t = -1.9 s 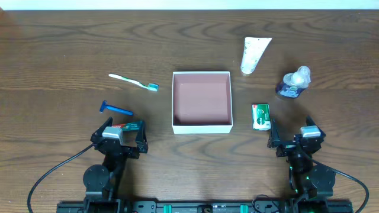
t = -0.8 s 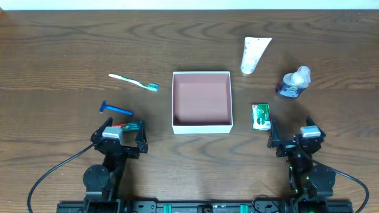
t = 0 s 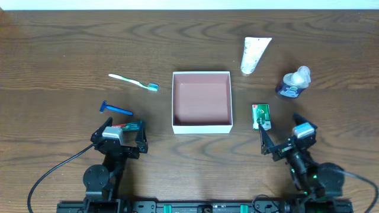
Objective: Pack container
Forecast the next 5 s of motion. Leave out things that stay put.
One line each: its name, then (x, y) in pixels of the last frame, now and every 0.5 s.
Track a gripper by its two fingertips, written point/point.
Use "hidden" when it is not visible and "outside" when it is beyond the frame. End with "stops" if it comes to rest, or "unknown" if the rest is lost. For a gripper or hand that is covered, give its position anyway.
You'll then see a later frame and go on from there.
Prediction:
white cream tube: (253, 54) (253, 54) (253, 54) (253, 54) (253, 54) (252, 50) (254, 51) (246, 56) (221, 58) (197, 62) (185, 70)
robot's right gripper: (260, 125)/(291, 112) (258, 80)/(287, 61) (259, 44)/(288, 29) (256, 40)/(283, 30) (253, 45)/(273, 38) (257, 39)/(264, 36) (258, 39)/(258, 39) (274, 28)/(274, 28) (242, 30)/(242, 30) (200, 48)/(200, 48) (185, 55)/(185, 55)

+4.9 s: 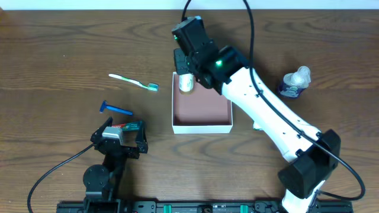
white cream tube: (185, 69) (182, 73) stops
robot's right gripper: (187, 54)/(187, 54) (182, 59)/(182, 59) (181, 57)/(181, 57) (174, 56)/(186, 54) (171, 60)/(179, 59) (176, 61)/(176, 61) (181, 59)/(181, 59) (183, 59)/(183, 59) (182, 57)/(182, 57) (176, 56)/(186, 55) (170, 54)/(189, 52)

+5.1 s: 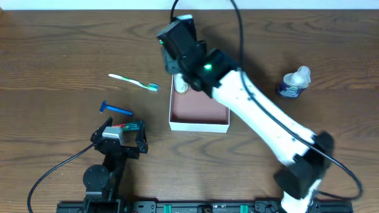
blue soap pump bottle: (293, 83) (293, 83) (293, 83) (293, 83) (290, 85) (287, 86) (256, 56) (216, 60) (207, 70) (205, 76) (202, 78)
robot's right gripper: (171, 52)/(194, 48) (271, 34)/(299, 40) (292, 54)/(317, 61) (289, 69)/(310, 72) (293, 71)/(302, 72) (291, 70)/(296, 70) (266, 36)/(272, 35) (212, 45)/(217, 42) (204, 56)/(209, 53) (201, 59)/(206, 56) (196, 64)/(200, 62)

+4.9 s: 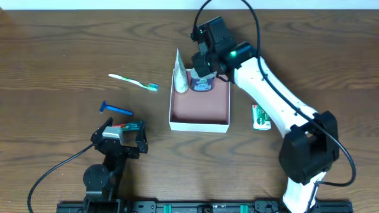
green and white soap pack: (261, 117) (261, 117) (261, 117) (261, 117) (261, 117) (261, 117) (261, 117) (260, 117) (260, 117) (251, 104) (242, 89)
robot's right gripper: (198, 62)/(202, 60) (195, 65)/(199, 63) (191, 68)/(200, 63) (185, 69)/(203, 61) (191, 52)/(211, 44) (244, 64)/(270, 62) (248, 100)/(271, 101) (251, 117)/(273, 119) (251, 117)/(269, 119) (253, 111)/(265, 113) (248, 94)/(261, 95)

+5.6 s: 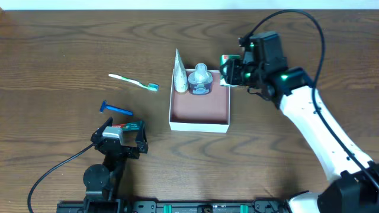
green and white soap pack: (230, 70) (225, 77) (222, 83) (221, 87) (220, 91) stops
robot's left gripper: (113, 119)/(143, 122) (113, 119)/(143, 122) (113, 119)/(143, 122) (113, 119)/(143, 122) (113, 119)/(143, 122) (113, 119)/(143, 122) (113, 119)/(143, 122) (112, 119)/(143, 122) (100, 124)/(128, 116) (116, 122)/(142, 114) (110, 131)/(132, 113)
robot's right gripper: (222, 69)/(235, 70) (216, 78)/(228, 80) (215, 80)/(228, 82) (213, 78)/(230, 81) (212, 77)/(229, 80) (235, 64)/(255, 69) (293, 61)/(319, 77) (296, 66)/(321, 83) stops

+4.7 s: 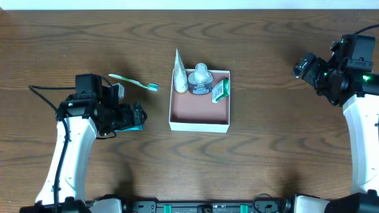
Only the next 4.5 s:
teal and red toothpaste tube: (126, 127) (126, 127) (126, 127) (125, 130) (125, 134) (125, 132) (126, 117) (150, 97) hidden (201, 109)
robot's left gripper: (120, 125)/(145, 117) (106, 132)/(126, 111) (109, 137)/(122, 112) (116, 141)/(123, 126) (119, 135)/(122, 131) (122, 134)/(125, 130) (115, 114)/(120, 111) (149, 96)/(155, 95) (184, 85)/(185, 86) (200, 98)/(202, 101)

